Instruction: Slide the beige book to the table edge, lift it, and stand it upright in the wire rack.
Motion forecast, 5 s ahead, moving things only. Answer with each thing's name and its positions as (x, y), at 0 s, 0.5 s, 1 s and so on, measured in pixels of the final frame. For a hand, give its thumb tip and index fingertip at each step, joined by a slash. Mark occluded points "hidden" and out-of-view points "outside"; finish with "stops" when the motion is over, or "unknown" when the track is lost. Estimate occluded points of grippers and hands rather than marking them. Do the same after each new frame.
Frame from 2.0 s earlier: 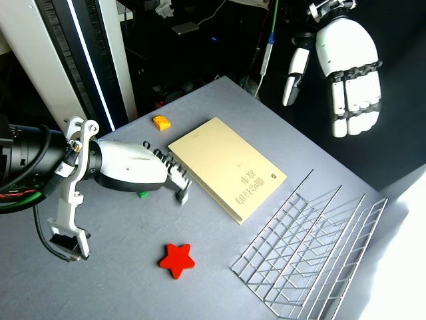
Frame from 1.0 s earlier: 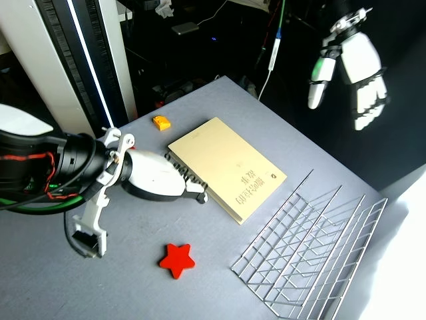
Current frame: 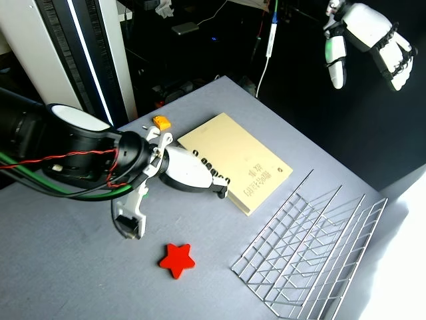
beige book: (234, 162) (244, 154) (251, 149) (258, 143) (262, 139) (266, 137) (270, 135) (272, 132) (274, 130) (277, 128) (279, 126)
left robot hand: (188, 170)/(210, 176) (203, 160)/(223, 166) (213, 150)/(232, 157) (222, 141)/(240, 148) (228, 139)/(247, 144) (234, 141)/(254, 147) (240, 138)/(259, 144) (243, 133)/(262, 139) (245, 130)/(263, 135) (248, 127)/(266, 132) (251, 124)/(268, 129)
right robot hand: (339, 87)/(395, 89) (337, 83)/(377, 80) (329, 85)/(353, 87) (318, 92)/(338, 100) (311, 100)/(326, 110) (313, 102)/(324, 115) (313, 103)/(326, 116) (314, 103)/(327, 115) (317, 104)/(333, 115) stops

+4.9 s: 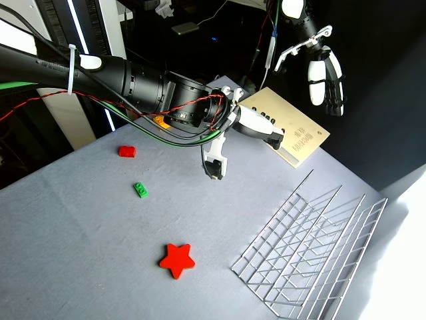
left robot hand: (250, 124)/(268, 129) (252, 123)/(269, 127) (252, 125)/(270, 130) (254, 128)/(273, 135) (257, 128)/(275, 134) (258, 126)/(277, 132) (259, 125)/(277, 131) (255, 128)/(274, 136) (244, 140)/(265, 148) (229, 155)/(253, 161) (214, 157)/(242, 165)
right robot hand: (317, 104)/(334, 115) (317, 104)/(334, 115) (319, 103)/(336, 114) (317, 104)/(336, 115) (315, 105)/(334, 116) (315, 105)/(335, 116) (315, 105)/(335, 116) (316, 104)/(336, 115) (318, 107)/(334, 117) (319, 112)/(331, 121) (312, 116)/(324, 126)

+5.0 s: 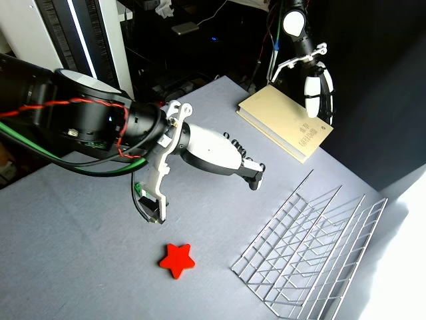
beige book: (285, 123) (285, 123) (285, 123) (285, 123) (284, 122) (279, 120) (279, 119) (290, 115) (315, 115) (345, 114) (375, 104)
left robot hand: (214, 157)/(242, 165) (202, 156)/(232, 164) (200, 165)/(236, 175) (199, 172)/(239, 184) (198, 173)/(240, 186) (199, 173)/(242, 186) (201, 173)/(245, 188) (195, 190)/(241, 213) (196, 193)/(245, 220) (197, 191)/(251, 221) (186, 193)/(247, 226)
right robot hand: (312, 116)/(324, 126) (311, 118)/(322, 128) (309, 119)/(320, 129) (307, 121)/(319, 130) (304, 121)/(317, 128) (299, 120)/(314, 125) (299, 118)/(315, 124) (309, 115)/(329, 121) (330, 106)/(351, 112) (354, 96)/(376, 99) (383, 80)/(405, 80)

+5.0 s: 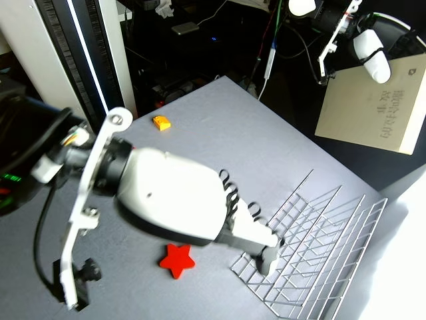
beige book: (375, 104) (392, 85) (392, 87) (391, 85) (387, 80) (383, 75) (386, 78) (397, 81) (396, 80) (390, 85) (379, 95)
left robot hand: (186, 193)/(247, 226) (168, 215)/(237, 271) (162, 226)/(221, 288) (158, 231)/(210, 297) (156, 226)/(206, 294) (155, 221)/(202, 291) (148, 228)/(190, 299) (142, 237)/(182, 311) (141, 238)/(182, 313) stops
right robot hand: (383, 80)/(405, 80) (409, 51)/(425, 55) (407, 51)/(425, 56) (398, 50)/(423, 56) (381, 48)/(417, 55) (363, 45)/(411, 53) (369, 42)/(414, 53) (389, 26)/(425, 45) (385, 31)/(425, 47) (378, 46)/(421, 56) (367, 64)/(411, 71)

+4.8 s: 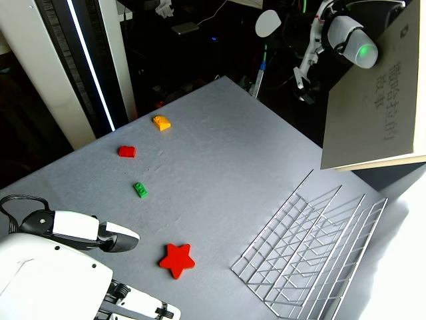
beige book: (382, 93) (373, 97) (363, 111) (358, 121) (374, 115) (389, 109) (392, 102) (384, 109) (375, 136) (405, 118) (418, 110)
left robot hand: (138, 241)/(180, 315) (138, 239)/(178, 315) (137, 239)/(178, 314) (136, 238)/(177, 312) (136, 237)/(176, 310) (136, 235)/(176, 308) (134, 235)/(173, 306) (133, 235)/(173, 305) (131, 234)/(171, 305) (131, 233)/(172, 302) (131, 232)/(172, 301)
right robot hand: (371, 63)/(413, 68) (361, 67)/(407, 75) (344, 82)/(396, 92) (335, 93)/(390, 105) (354, 87)/(405, 96) (373, 80)/(419, 87) (379, 75)/(424, 81) (368, 81)/(416, 90) (364, 98)/(406, 116) (408, 66)/(420, 88) (425, 46)/(425, 73)

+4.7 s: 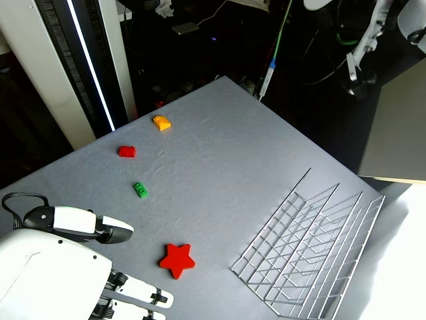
beige book: (417, 111) (418, 110) (419, 108) (420, 107) (401, 103) (384, 101) (371, 113) (364, 135) (352, 157) (340, 175) (330, 188)
left robot hand: (132, 232)/(172, 301) (131, 232)/(171, 300) (130, 231)/(170, 299) (128, 231)/(168, 297) (131, 226)/(172, 292) (126, 231)/(167, 299) (119, 261)/(158, 318) (117, 283)/(156, 319) (120, 287)/(158, 319) (127, 284)/(165, 319) (129, 279)/(167, 319)
right robot hand: (425, 53)/(425, 77) (425, 41)/(425, 71) (425, 29)/(425, 66) (425, 17)/(425, 60) (397, 40)/(425, 78) (382, 40)/(422, 80) (366, 61)/(411, 101) (356, 90)/(400, 127) (343, 117)/(386, 151) (331, 137)/(374, 171) (322, 151)/(364, 185)

